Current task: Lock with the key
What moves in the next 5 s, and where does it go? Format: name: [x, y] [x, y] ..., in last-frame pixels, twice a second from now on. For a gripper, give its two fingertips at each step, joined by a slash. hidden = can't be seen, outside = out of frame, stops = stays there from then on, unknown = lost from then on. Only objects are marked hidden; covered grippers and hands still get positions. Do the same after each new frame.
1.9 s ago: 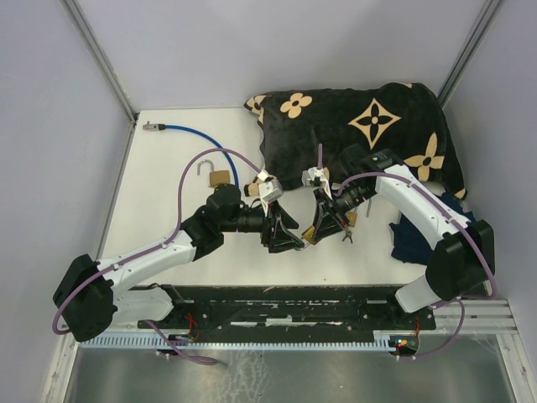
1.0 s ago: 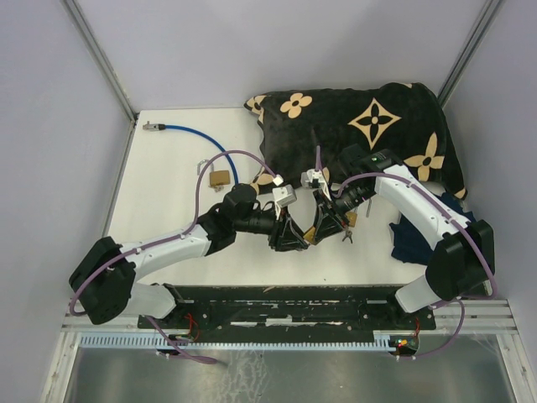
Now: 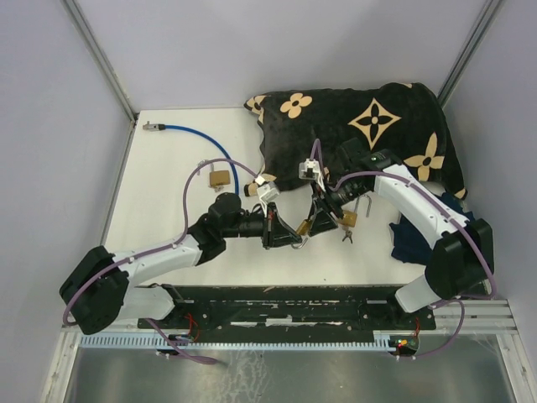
brass padlock with short shackle: [303, 233] [291, 211] [283, 198] [276, 198] [273, 197] [274, 200] [294, 215] [288, 208] [284, 214] [283, 217] [283, 219]
small silver key: hidden [286, 191] hidden hidden hidden hidden hidden [276, 209] [270, 218] hidden hidden
robot's left gripper: [302, 239]/[302, 239] [294, 221]/[294, 221] [286, 204]/[286, 204] [284, 202]/[284, 202] [282, 200]/[282, 200] [281, 204]/[281, 200] [277, 207]/[276, 196] [256, 218]/[268, 225] [268, 207]/[278, 228] [279, 212]/[282, 228] [282, 216]/[282, 220]
robot's right gripper: [309, 233]/[308, 222] [318, 224]/[318, 202] [299, 221]/[299, 199] [286, 212]/[288, 200] [282, 206]/[283, 200] [285, 205]/[285, 205] [299, 206]/[299, 206] [297, 203]/[297, 203] [295, 205]/[295, 205] stops

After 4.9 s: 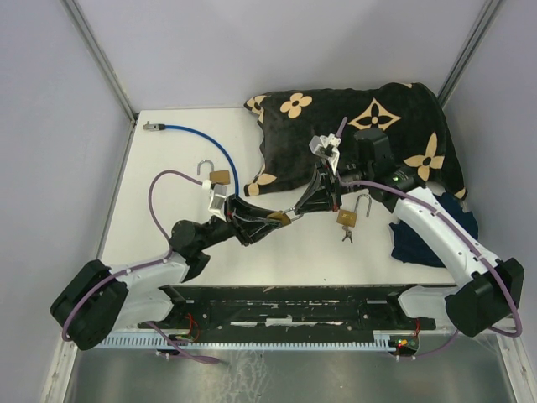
brass padlock with short shackle: [283, 218] [283, 221] [283, 225] [283, 227] [281, 226] [281, 226] [280, 226] [283, 233] [283, 238] stops
robot's left gripper: [281, 214]/[282, 221] [282, 219]/[282, 222] [281, 225]/[282, 228] [282, 226]/[282, 229] [281, 220]/[283, 234] [282, 223]/[282, 227] [281, 221]/[282, 226] [283, 228]/[283, 232] [286, 235]/[285, 238] [286, 240]/[286, 243] [285, 230]/[287, 233]
robot's right gripper: [295, 208]/[295, 208] [297, 217]/[295, 210] [300, 227]/[298, 217] [297, 225]/[297, 225] [296, 224]/[296, 224] [295, 223]/[295, 223] [292, 222]/[292, 222] [288, 229]/[288, 229] [289, 234]/[289, 234] [284, 238]/[284, 238] [277, 228]/[277, 228]

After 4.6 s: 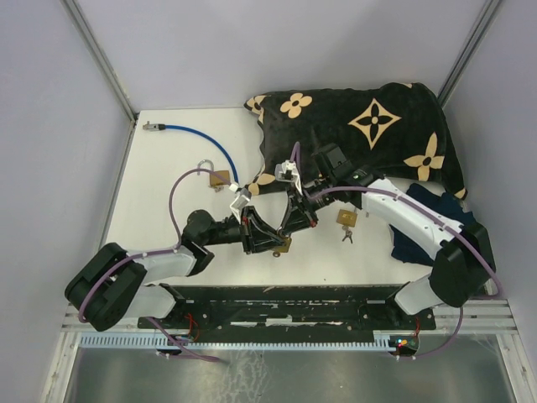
brass padlock with short shackle: [284, 242] [285, 237] [287, 232] [293, 227] [285, 203] [283, 196] [282, 196] [285, 208] [288, 221] stops
small silver key: [277, 254] hidden hidden [288, 238] [275, 216] [271, 210] hidden hidden hidden hidden hidden
robot's left gripper: [287, 237]/[287, 241] [287, 230]/[288, 234] [280, 222]/[284, 232] [263, 215]/[272, 234] [269, 203]/[279, 225] [276, 188]/[288, 203] [282, 195]/[286, 200] [279, 210]/[281, 215] [284, 224]/[285, 228] stops
robot's right gripper: [279, 234]/[279, 234] [279, 229]/[279, 229] [286, 227]/[286, 227] [294, 216]/[294, 216] [289, 192]/[289, 192] [289, 185]/[289, 185] [289, 185]/[289, 185] [307, 215]/[305, 196] [305, 223]/[303, 209] [300, 222]/[300, 222] [301, 223]/[301, 223]

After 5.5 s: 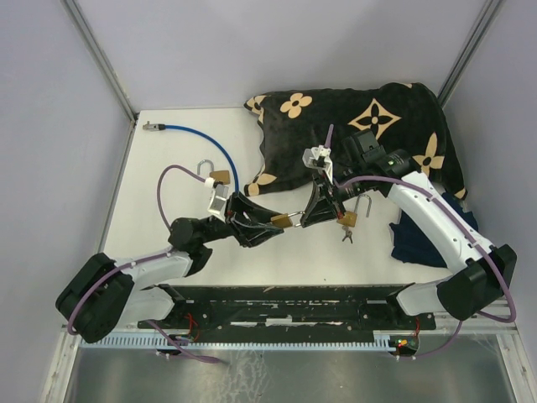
brass padlock with short shackle: [286, 220] [285, 218] [285, 219] [288, 219] [289, 220] [290, 221] [292, 220] [293, 216] [295, 216] [297, 222] [298, 222]
small silver key: hidden hidden hidden hidden hidden hidden hidden [277, 217] [279, 220] [282, 227] [283, 227]
robot's left gripper: [283, 216]/[283, 228] [282, 215]/[283, 225] [284, 219]/[284, 222] [289, 220]/[288, 223] [290, 221]/[290, 224] [292, 221]/[291, 224] [295, 221]/[294, 224] [292, 215]/[292, 228] [259, 214]/[267, 231] [273, 220]/[278, 232] [280, 221]/[282, 230]

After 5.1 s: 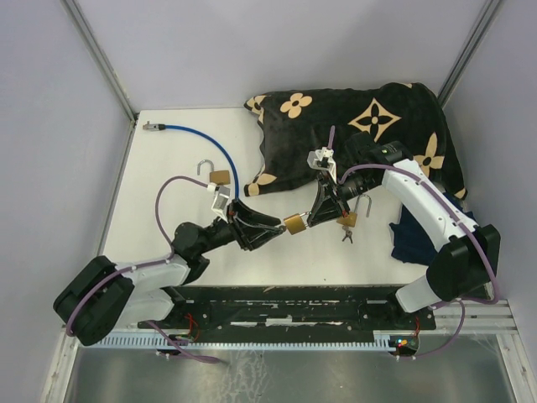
brass padlock with short shackle: [298, 222] [298, 222] [299, 221] [299, 220] [282, 211] [226, 205] [190, 211] [175, 213] hidden hidden hidden
small silver key: [283, 228] [283, 228] [274, 223] [266, 219] [229, 198] [173, 193] [165, 215] [162, 226] hidden hidden hidden
robot's left gripper: [280, 220]/[282, 229] [283, 222]/[284, 228] [284, 227]/[284, 227] [267, 222]/[267, 222] [234, 200]/[234, 200] [158, 194]/[158, 194] [159, 218]/[159, 218] [155, 235]/[155, 226] [147, 225]/[151, 207] [175, 200]/[185, 188] [228, 201]/[240, 199]
robot's right gripper: [308, 222]/[308, 222] [307, 222]/[307, 222] [307, 222]/[307, 222] [308, 220]/[308, 220] [300, 213]/[300, 213] [219, 205]/[219, 205] [181, 218]/[181, 218] [176, 216]/[182, 215] [182, 217]/[196, 208] [229, 217]/[230, 195] [317, 205]/[325, 182]

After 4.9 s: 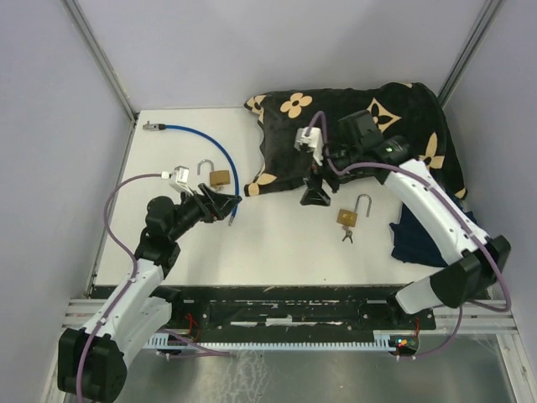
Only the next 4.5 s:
robot's left gripper: [226, 198]/[239, 197] [233, 206]/[242, 202] [239, 205]/[254, 205] [235, 208]/[251, 208] [235, 209]/[252, 209] [237, 210]/[253, 210] [242, 211]/[257, 213] [246, 210]/[259, 211] [242, 209]/[256, 211] [240, 211]/[254, 212]
robot's right gripper: [301, 202]/[306, 178] [350, 197]/[365, 184] [369, 203]/[380, 199] [368, 208]/[375, 206] [369, 209]/[372, 208] [363, 209]/[363, 209] [347, 200]/[347, 200] [337, 216]/[342, 212] [340, 216]/[344, 212] [349, 214]/[354, 210]

